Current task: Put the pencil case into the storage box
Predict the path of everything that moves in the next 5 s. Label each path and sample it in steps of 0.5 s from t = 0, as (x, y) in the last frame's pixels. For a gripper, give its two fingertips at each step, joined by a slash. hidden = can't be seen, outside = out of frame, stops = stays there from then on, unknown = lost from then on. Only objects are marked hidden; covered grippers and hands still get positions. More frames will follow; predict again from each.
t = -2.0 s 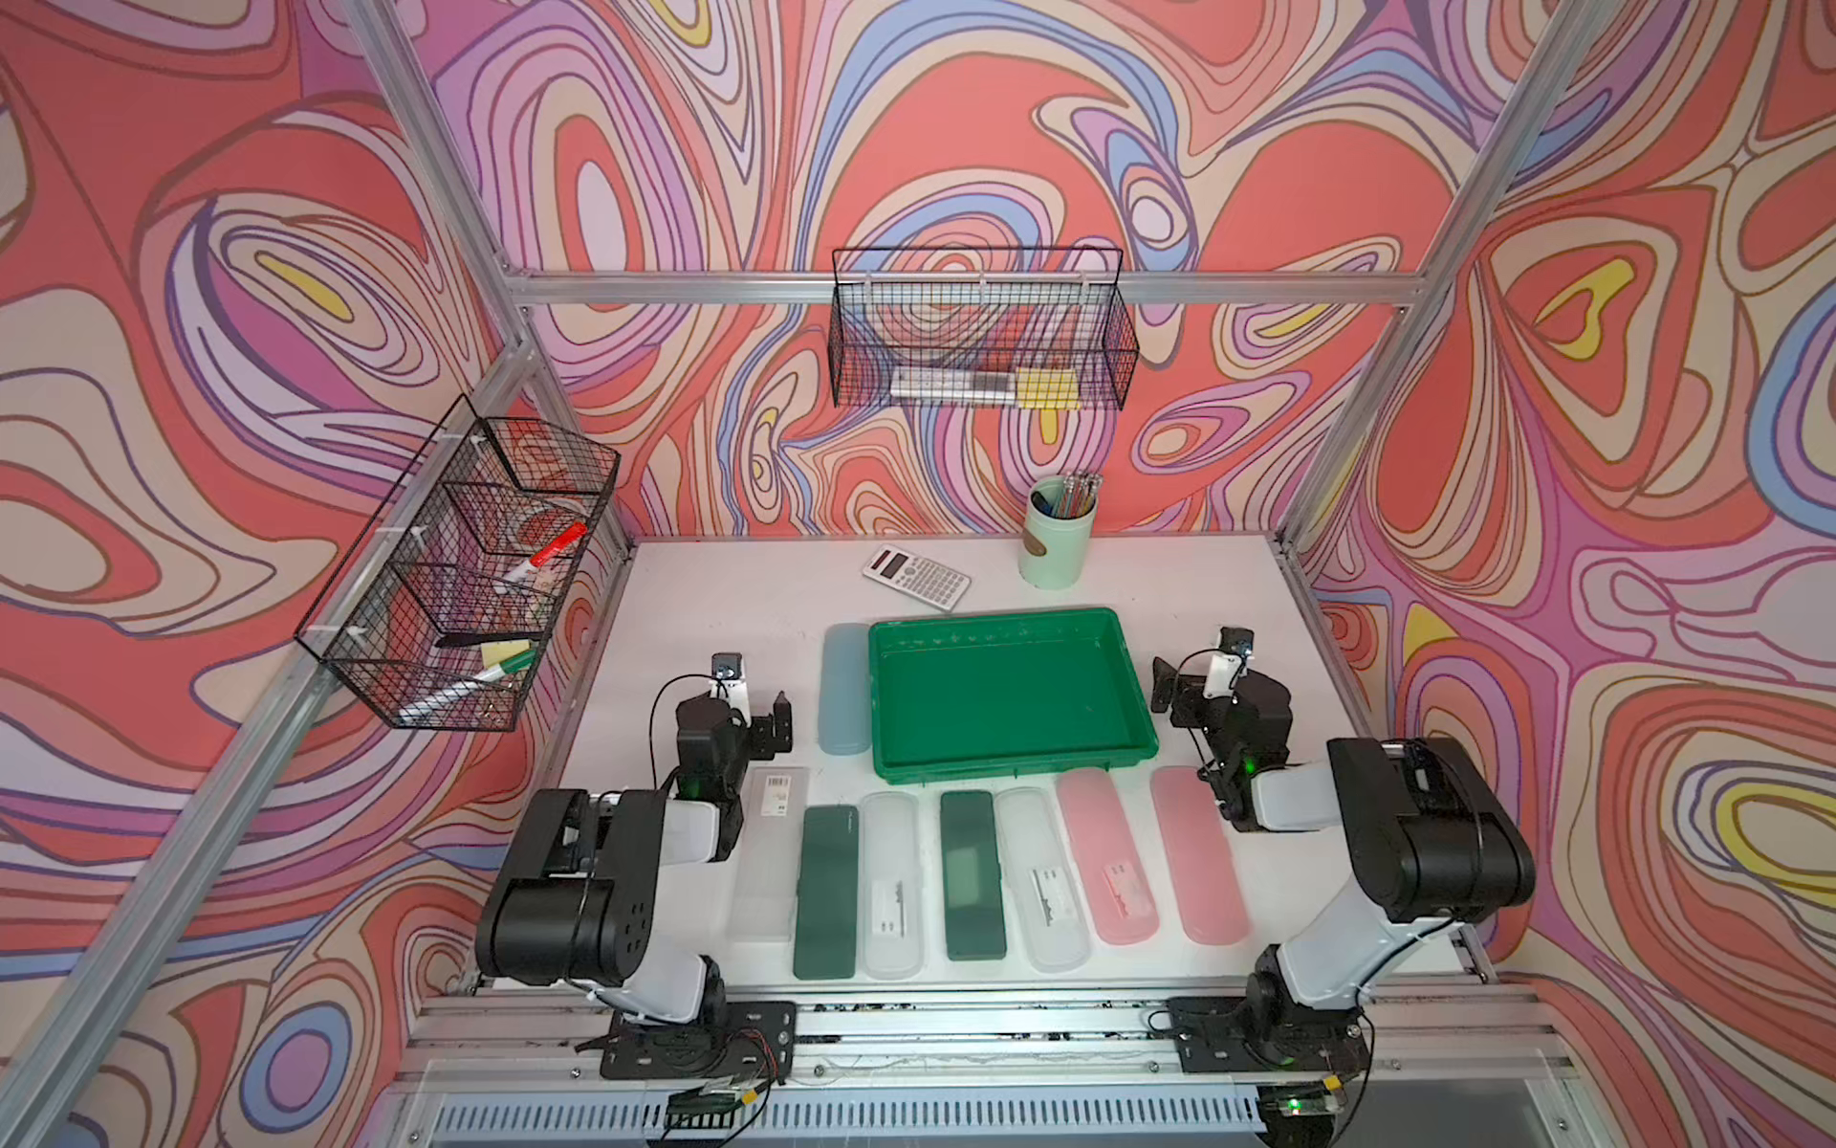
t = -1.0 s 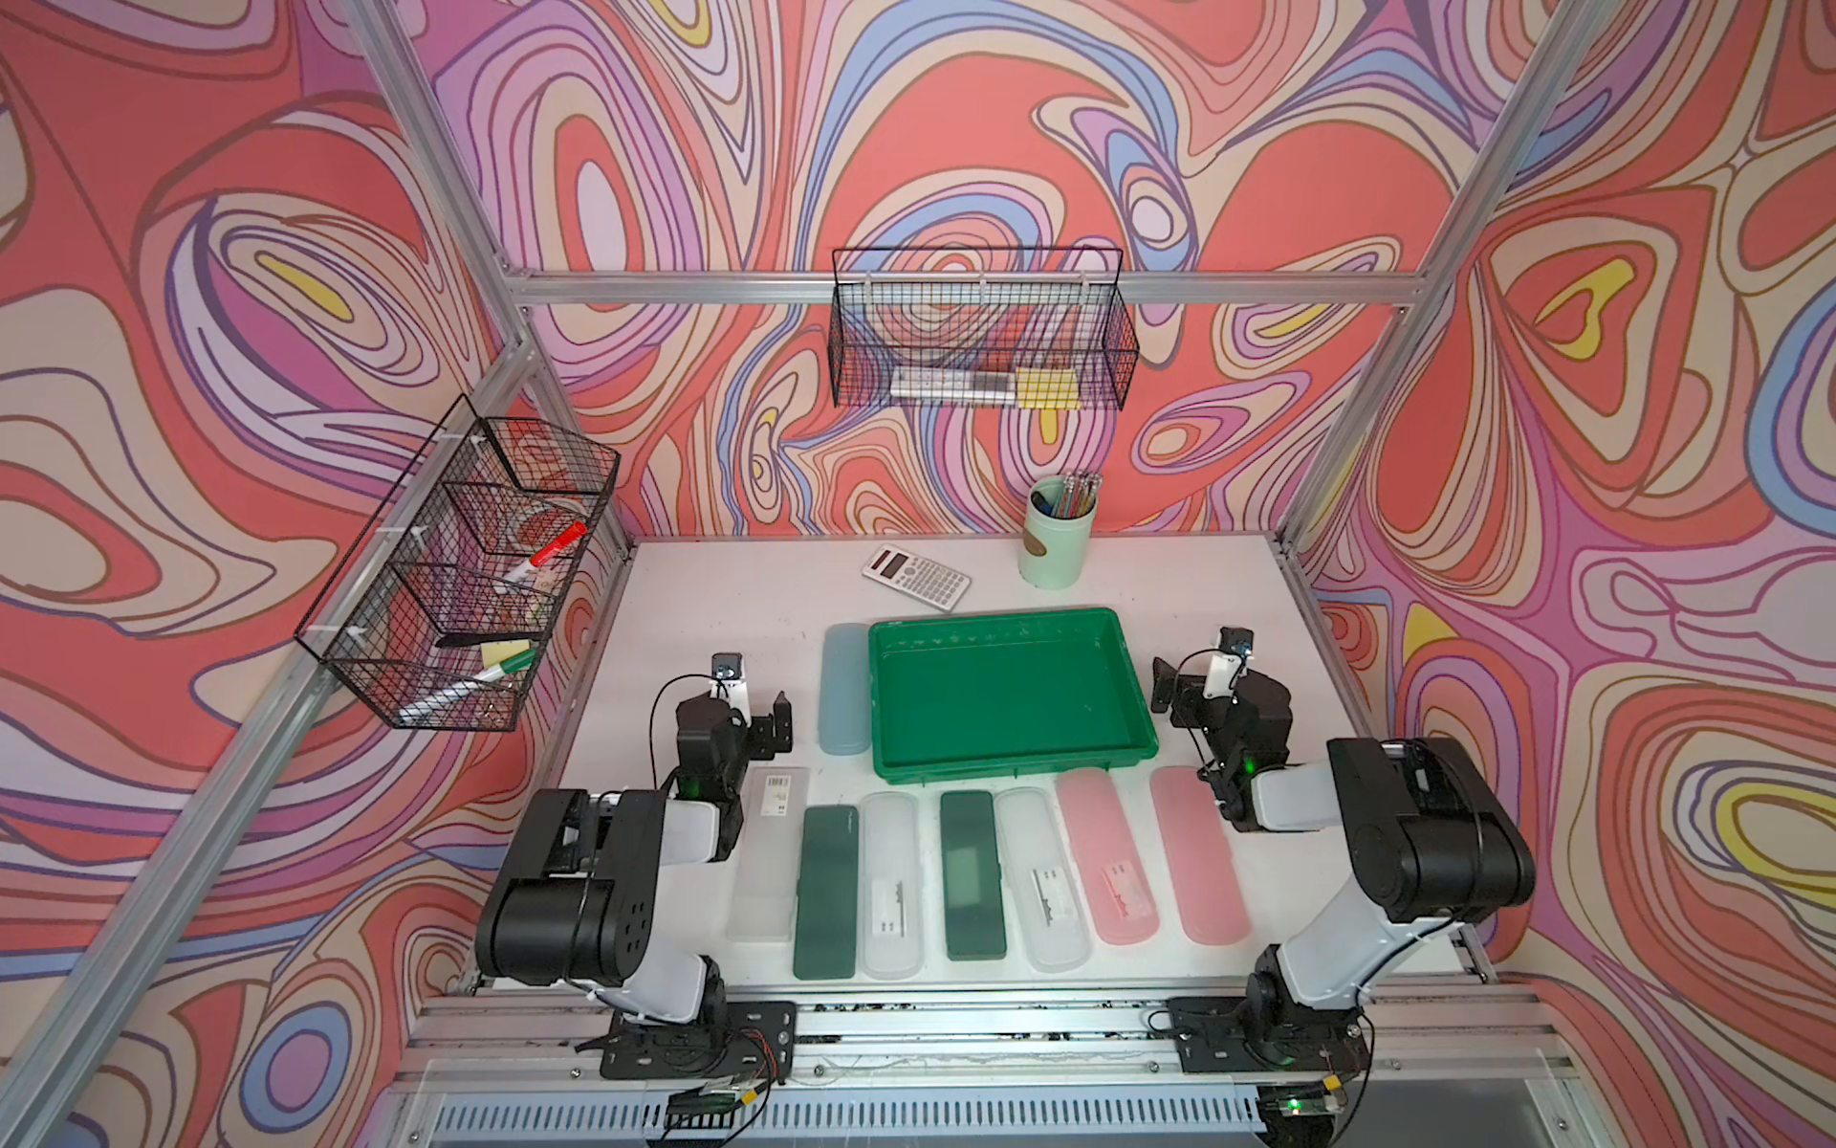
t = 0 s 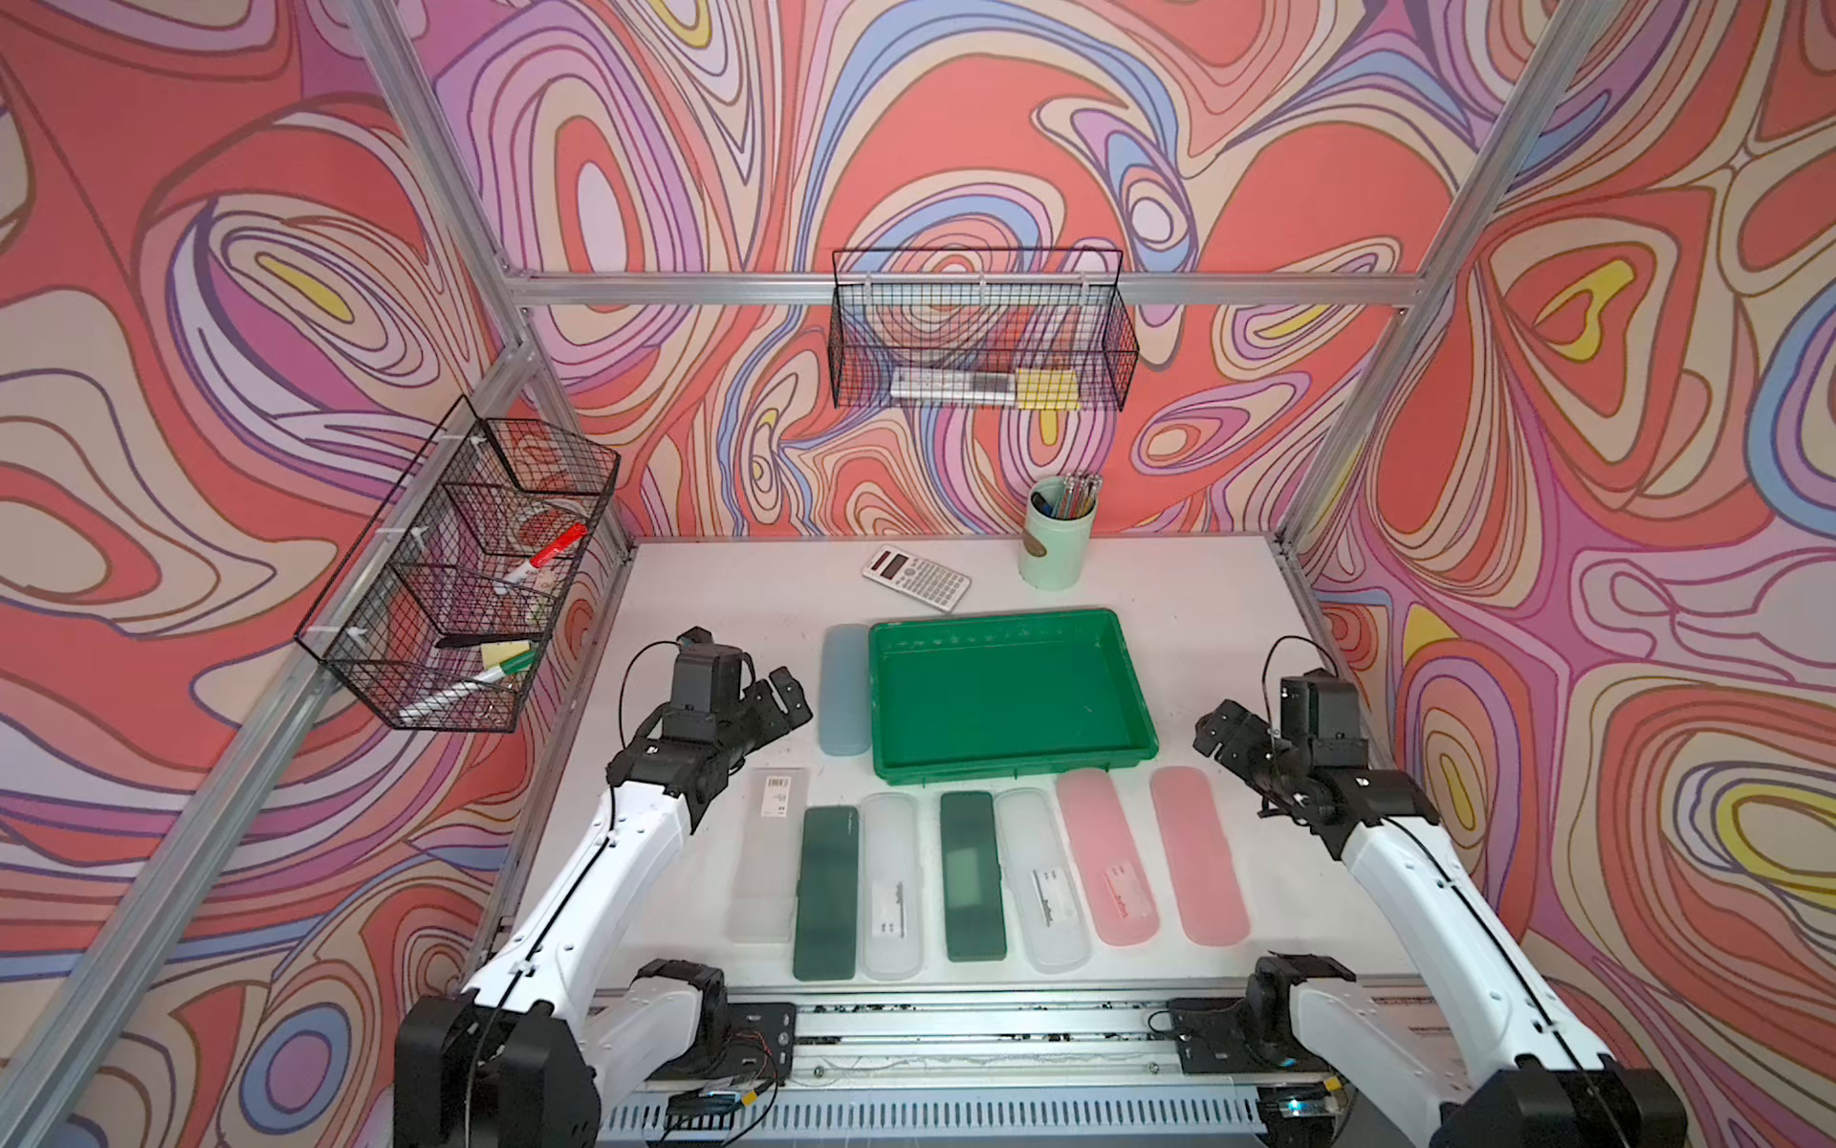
plain pink pencil case: (1202, 852) (1202, 852) (1188, 847) (1202, 832) (1213, 829) (1213, 827) (1211, 804) (1211, 792) (1210, 792) (1209, 786) (1223, 777)
left gripper: (809, 715)/(786, 672) (855, 723)/(835, 683) (863, 709)/(841, 669) (871, 695)/(850, 654) (878, 692)/(858, 651) (886, 700)/(869, 657) (892, 697)/(875, 657) (895, 695)/(878, 654) stops
right gripper: (1196, 743)/(1225, 706) (1179, 786)/(1211, 749) (1147, 795)/(1199, 772) (1159, 773)/(1225, 774) (1179, 763)/(1242, 766) (1165, 809)/(1242, 815) (1162, 789)/(1245, 806) (1161, 777)/(1244, 797) (1153, 804)/(1236, 824) (1146, 806)/(1228, 829) (1161, 800)/(1238, 823)

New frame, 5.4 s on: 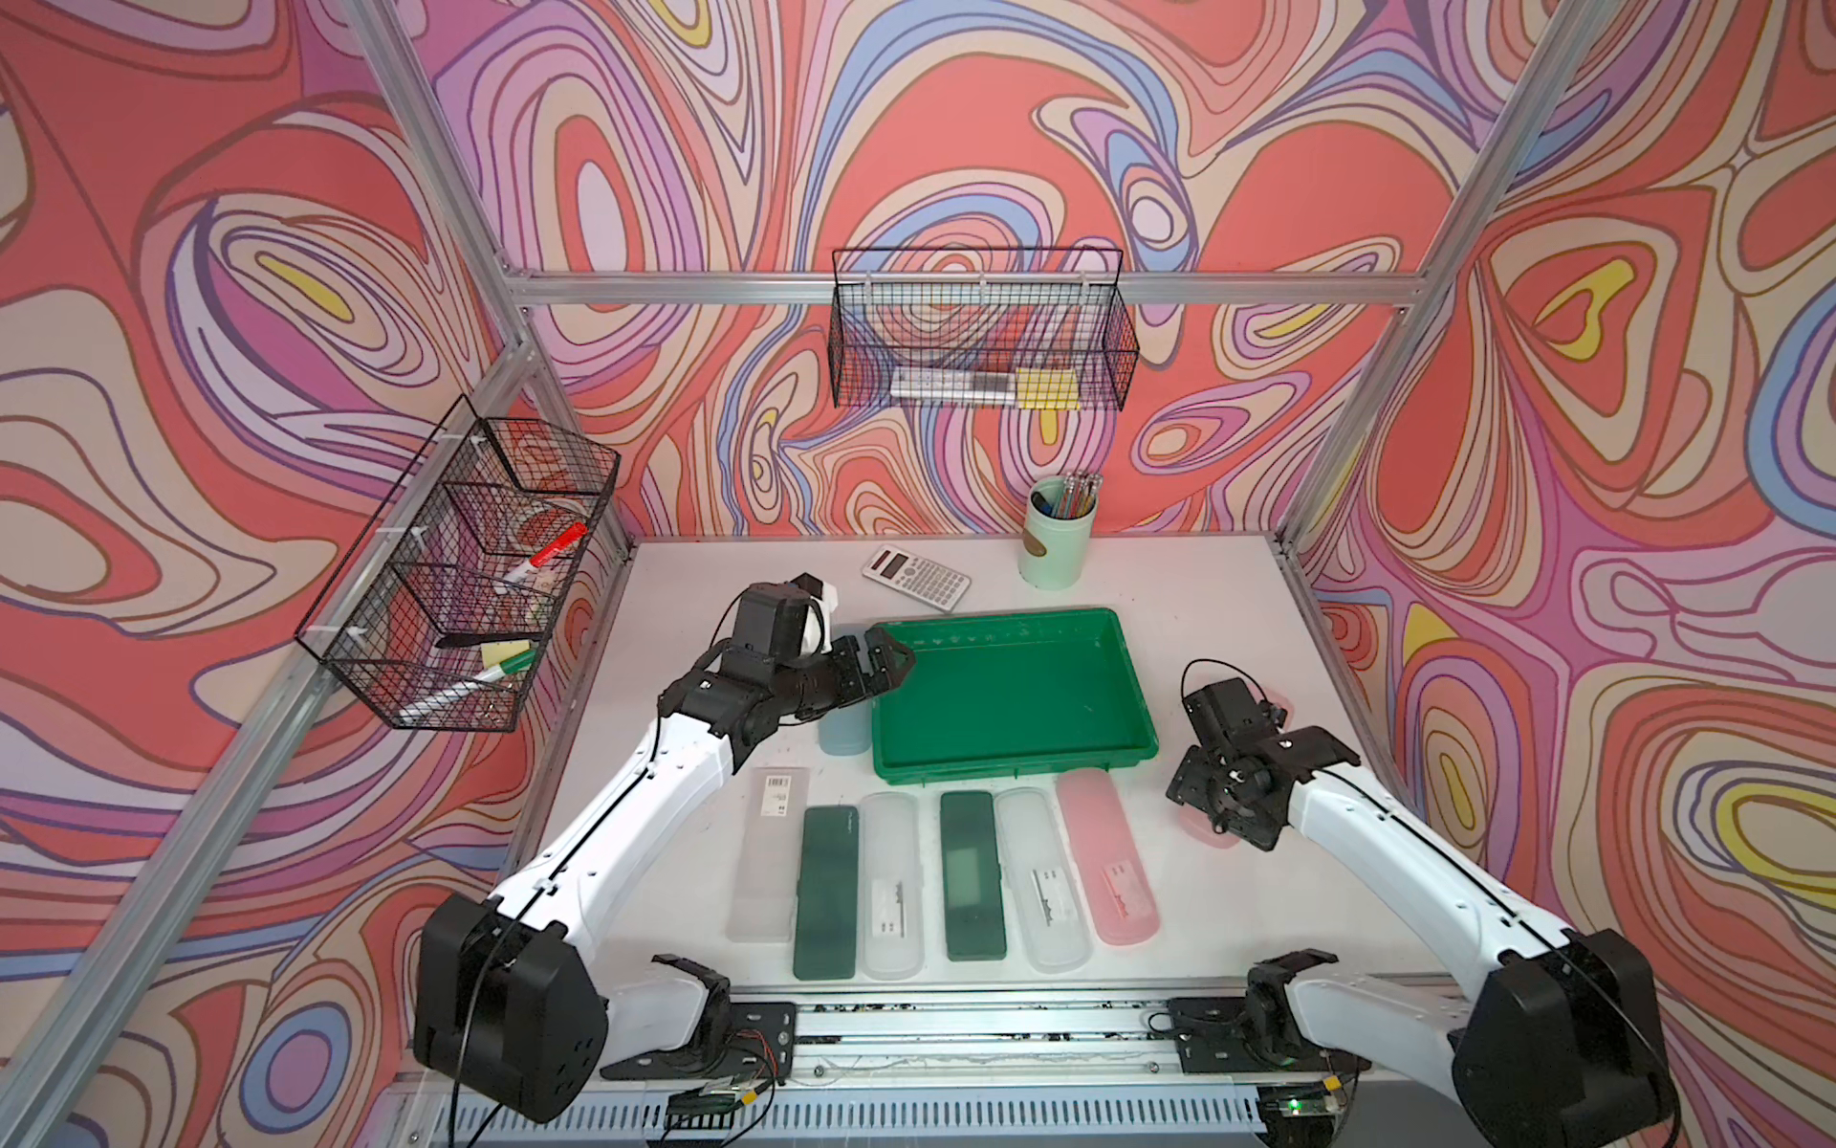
plain pink pencil case: (1234, 769) (1225, 677) (1099, 651) (1095, 667) (1091, 682) stops
left gripper: (907, 674)/(884, 634) (907, 672)/(886, 631) (898, 709)/(878, 669) (903, 710)/(882, 671) (908, 711)/(886, 673) (912, 713)/(889, 675) (908, 719)/(886, 682) (904, 726)/(884, 689) (904, 714)/(885, 676) (900, 715)/(884, 676) (894, 737)/(881, 694)
right gripper: (1173, 795)/(1245, 818) (1165, 703)/(1228, 720) (1073, 683)/(1130, 680) (1070, 697)/(1128, 695) (1067, 712)/(1126, 709) (1062, 722)/(1122, 719) (1042, 714)/(1106, 711) (1021, 706)/(1090, 703) (1034, 699)/(1096, 694) (1054, 676)/(1108, 675) (1073, 668)/(1121, 673)

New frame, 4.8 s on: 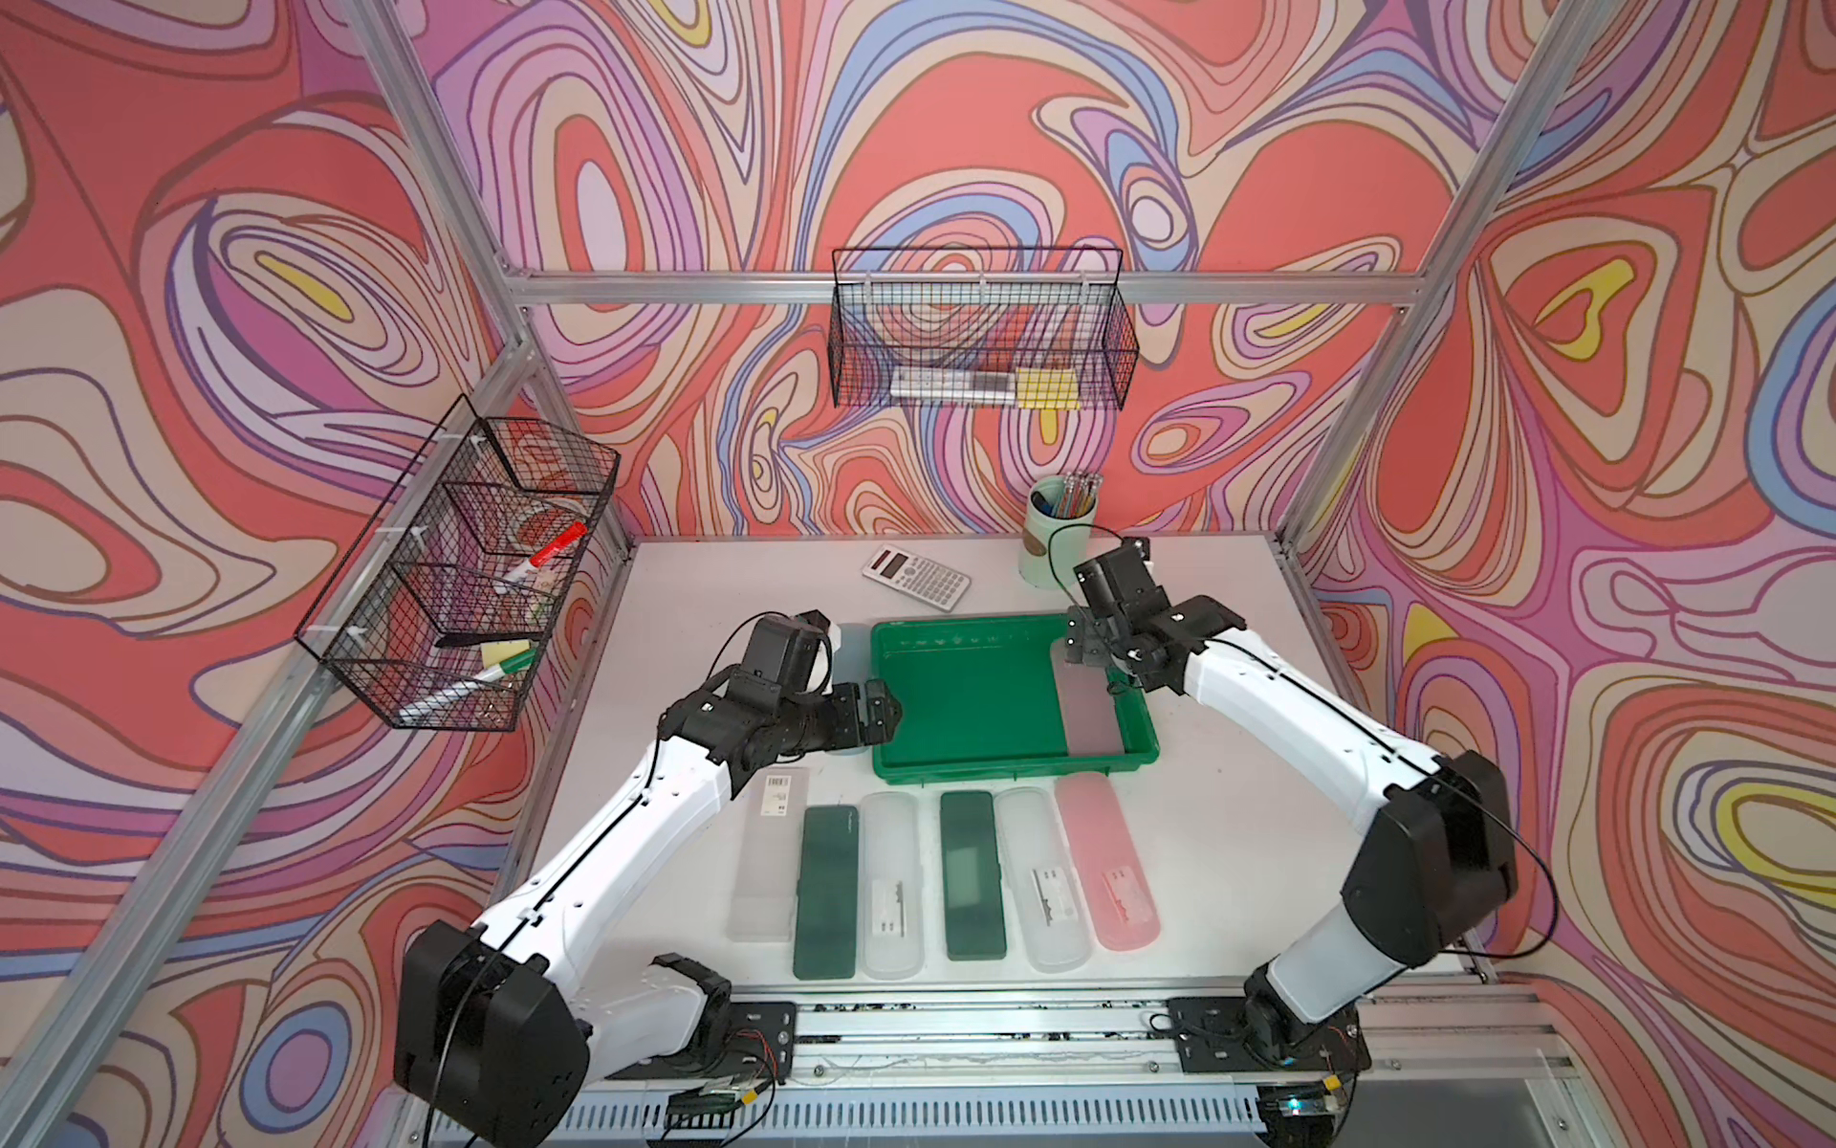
labelled pink pencil case: (1107, 858) (1107, 858) (1107, 858) (1107, 858) (1107, 858) (1106, 861) (1105, 865) (1106, 872) (1111, 887) (1116, 901) (1125, 907)
left gripper: (895, 729)/(881, 686) (892, 749)/(881, 706) (878, 781)/(863, 738) (881, 781)/(863, 738) (889, 778)/(869, 738) (892, 773)/(871, 733) (894, 769)/(874, 729) (894, 765)/(874, 725) (892, 761)/(870, 721) stops
right gripper: (1073, 649)/(1122, 654) (1073, 697)/(1119, 700) (1079, 798)/(1125, 798) (1082, 858)/(1133, 858) (1079, 884)/(1147, 884) (1074, 889)/(1145, 889) (1070, 895)/(1143, 895) (1067, 902)/(1142, 902) (1067, 912)/(1143, 912) stops

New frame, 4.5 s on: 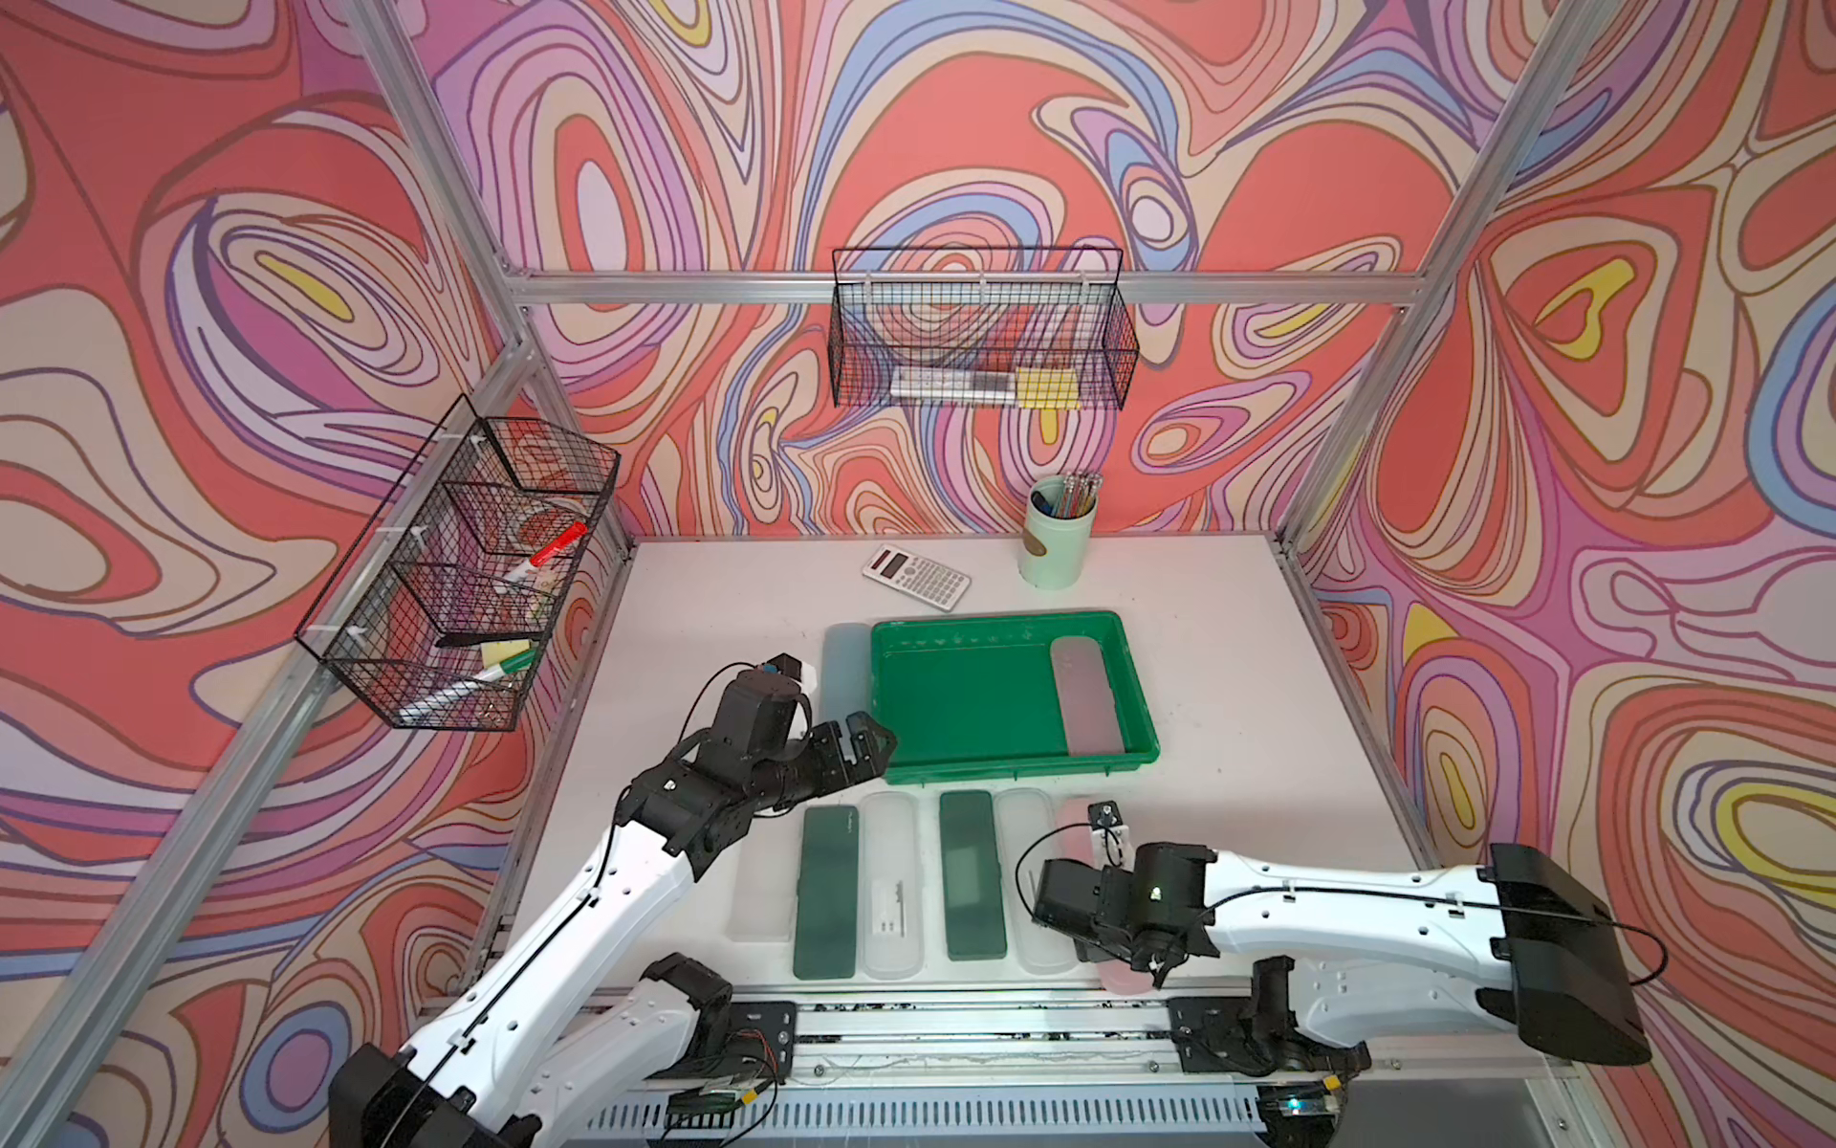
left gripper: (889, 758)/(866, 717) (891, 752)/(866, 710) (894, 750)/(869, 708) (900, 752)/(874, 712) (904, 752)/(880, 712) (904, 748)/(881, 707) (904, 744)/(881, 704) (908, 744)/(883, 704) (916, 737)/(893, 697) (921, 735)/(898, 695) (909, 774)/(886, 733)
right gripper: (1067, 921)/(1145, 921) (1078, 912)/(1154, 912) (1081, 893)/(1156, 892) (1072, 867)/(1149, 864) (1069, 856)/(1147, 853) (1070, 875)/(1149, 872) (1071, 897)/(1152, 895) (1076, 903)/(1158, 903) (1073, 896)/(1152, 897) (1061, 887)/(1145, 890) (1065, 928)/(1143, 933)

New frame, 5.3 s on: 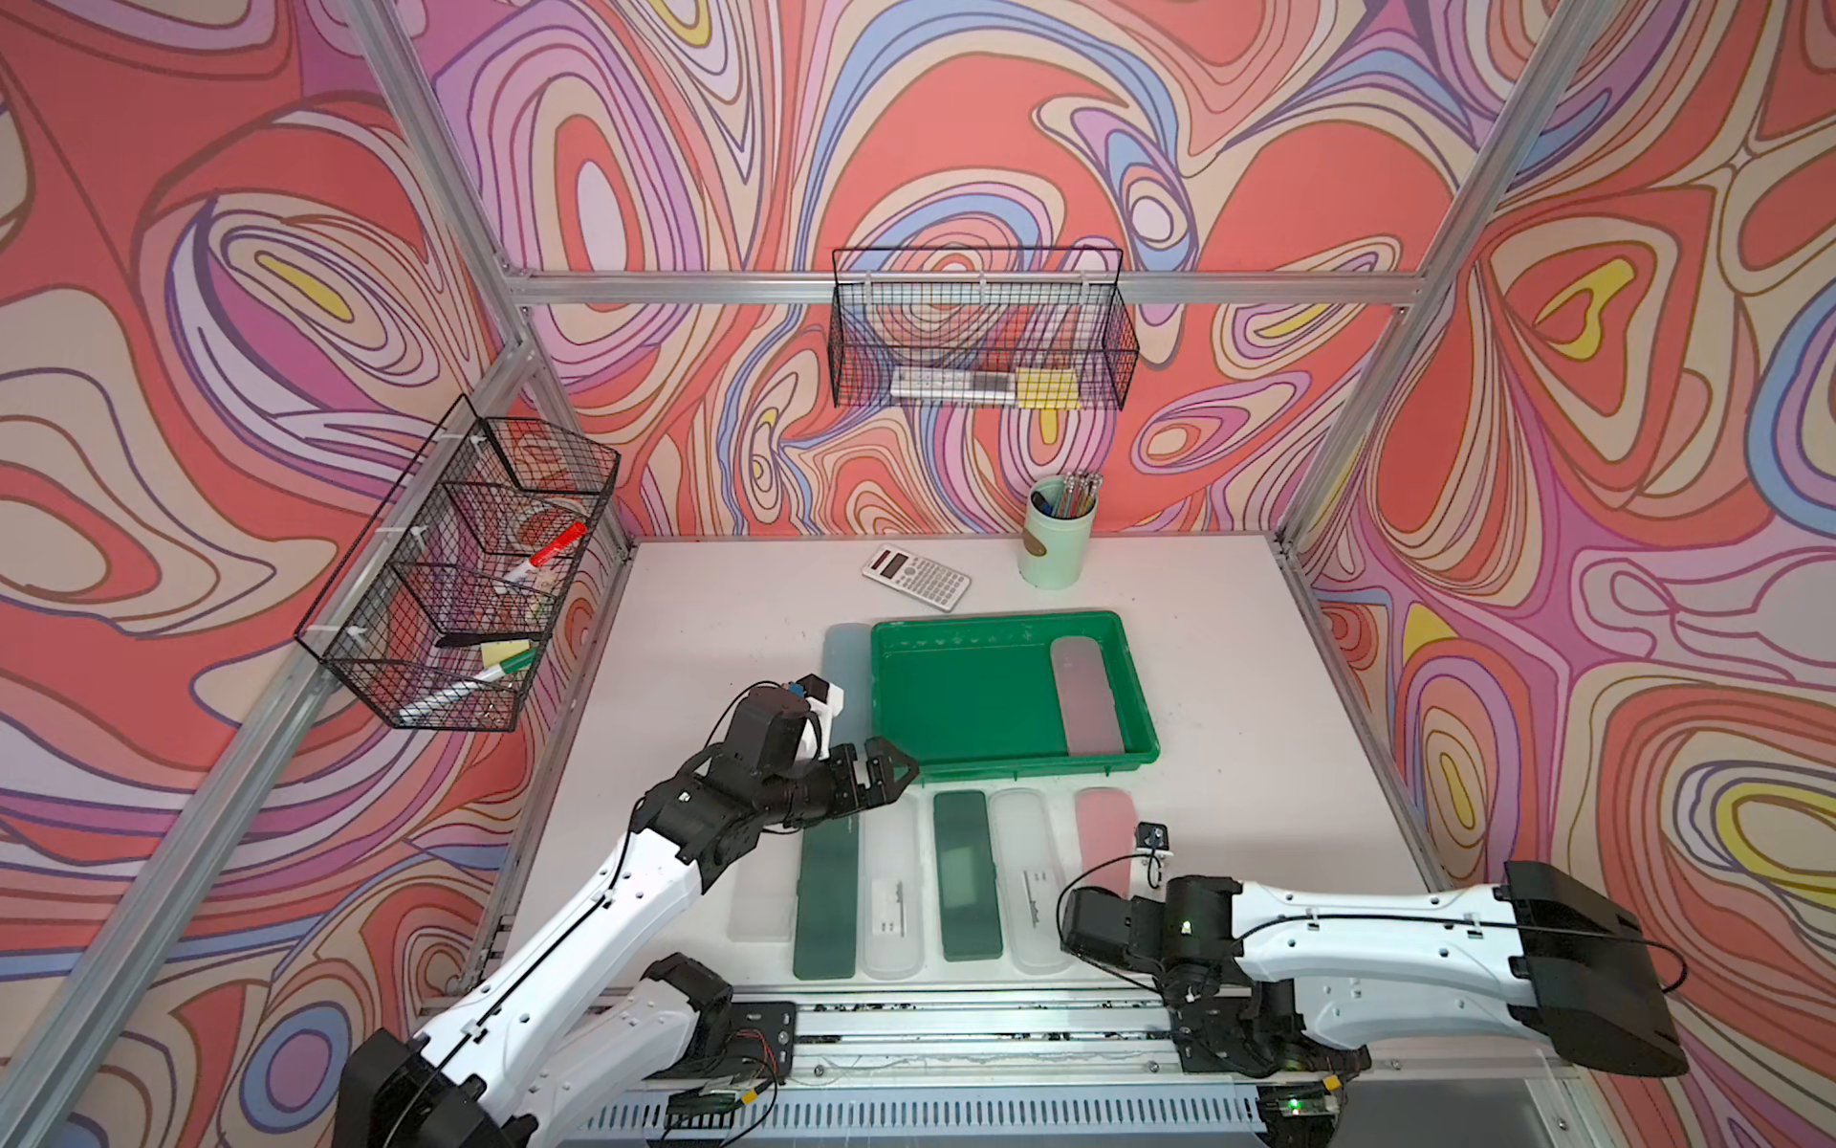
labelled pink pencil case: (1110, 875) (1093, 868) (1103, 875) (1102, 882) (1091, 884) (1087, 858) (1087, 752) (1047, 689) (1027, 677) stops
left gripper: (909, 784)/(886, 743) (917, 781)/(894, 738) (916, 772)/(891, 729) (909, 763)/(884, 722) (899, 759)/(871, 717) (892, 746)/(866, 703) (921, 700)/(898, 663) (918, 677)/(898, 643) (912, 684)/(892, 650) (912, 709)/(892, 675) (910, 725)/(892, 689)
right gripper: (1073, 936)/(1145, 941) (1045, 936)/(1124, 944) (1056, 940)/(1134, 946) (1063, 953)/(1139, 955) (1061, 966)/(1135, 964) (1064, 956)/(1136, 950) (1056, 832)/(1125, 832) (1027, 729)/(1093, 726) (1009, 714)/(1072, 709) (1007, 712)/(1071, 709) (982, 700)/(1047, 697)

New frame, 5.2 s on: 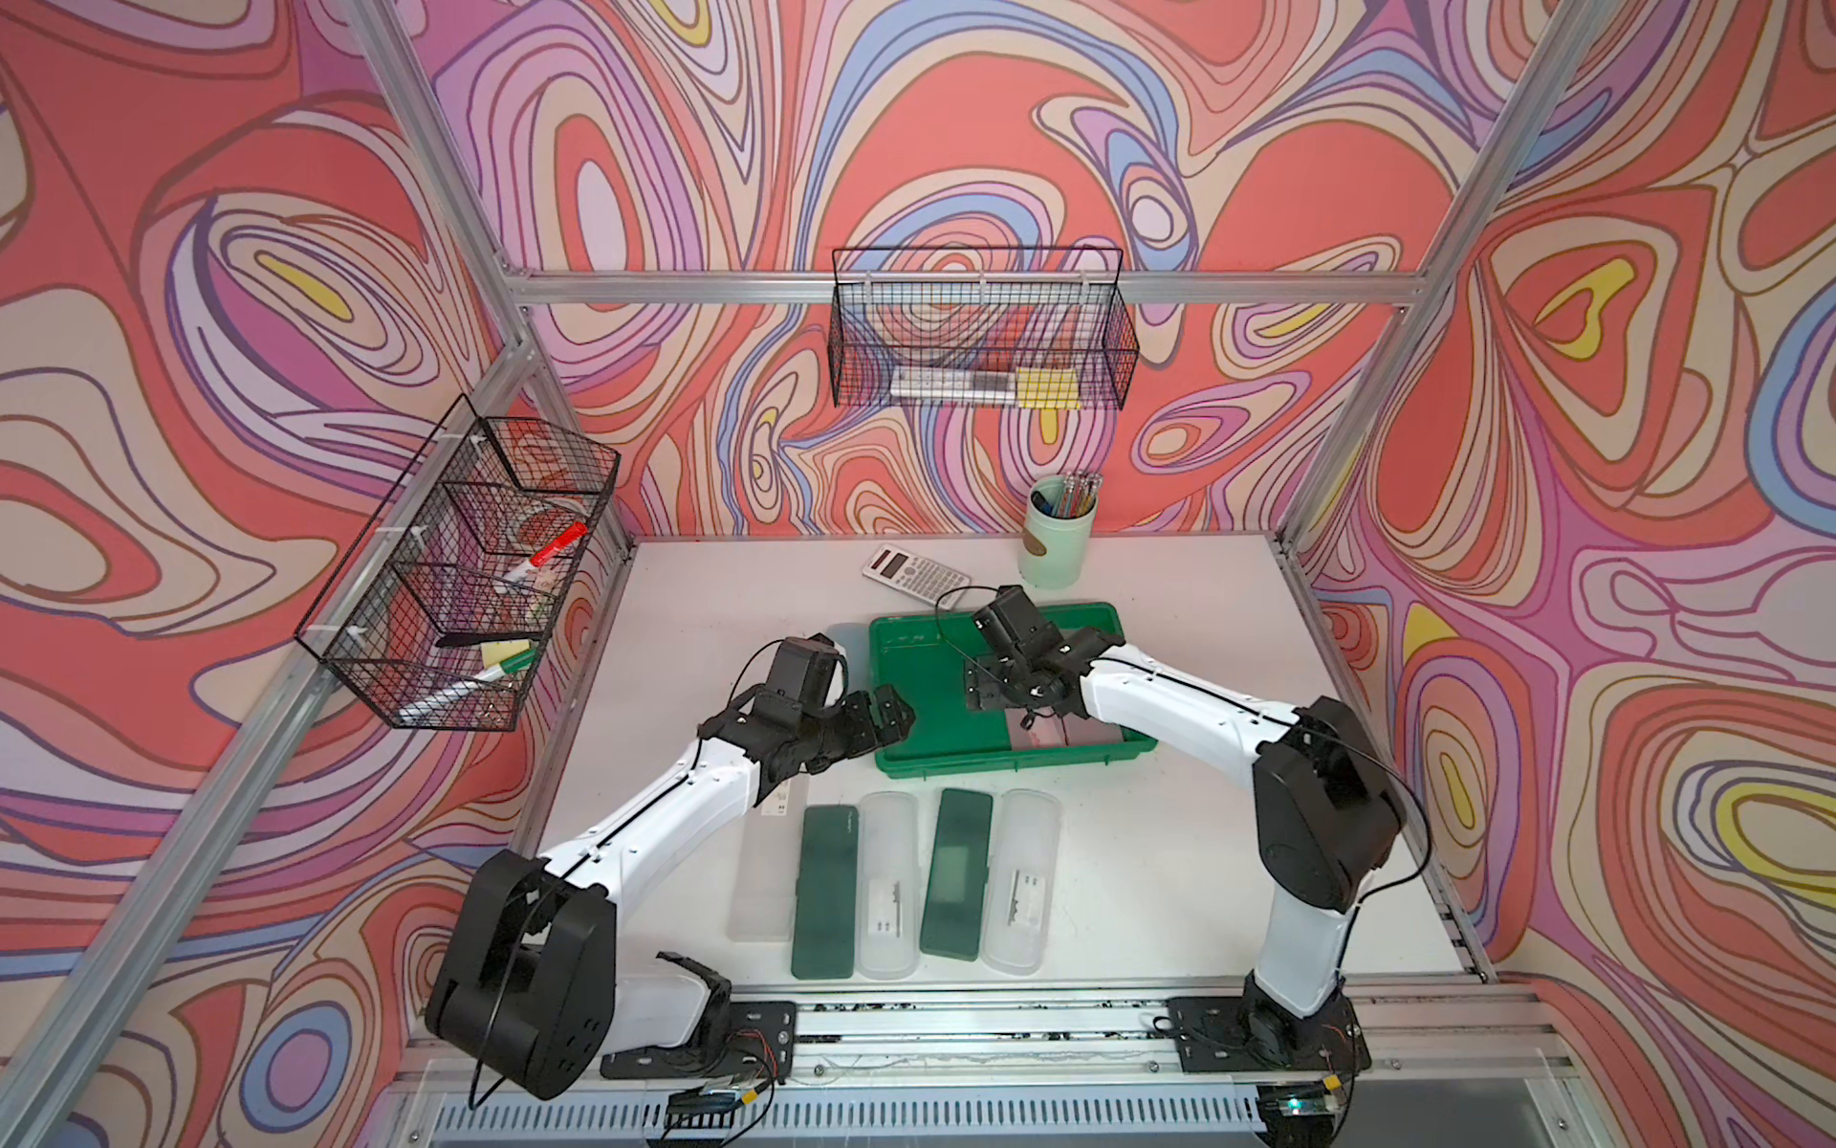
left gripper: (909, 729)/(892, 692) (915, 732)/(898, 694) (915, 734)/(898, 697) (902, 742)/(887, 701) (891, 764)/(877, 723) (885, 785)/(869, 742) (885, 789)/(868, 746) (886, 789)/(869, 746) (884, 791)/(867, 747) (877, 788)/(859, 744) (869, 781)/(849, 735)
right gripper: (970, 695)/(1036, 692) (978, 713)/(1033, 713) (998, 723)/(1050, 721) (1026, 708)/(1074, 710) (1017, 811)/(1068, 816) (988, 901)/(1055, 907) (998, 919)/(1067, 924) (1015, 927)/(1082, 930) (997, 938)/(1069, 942) stops

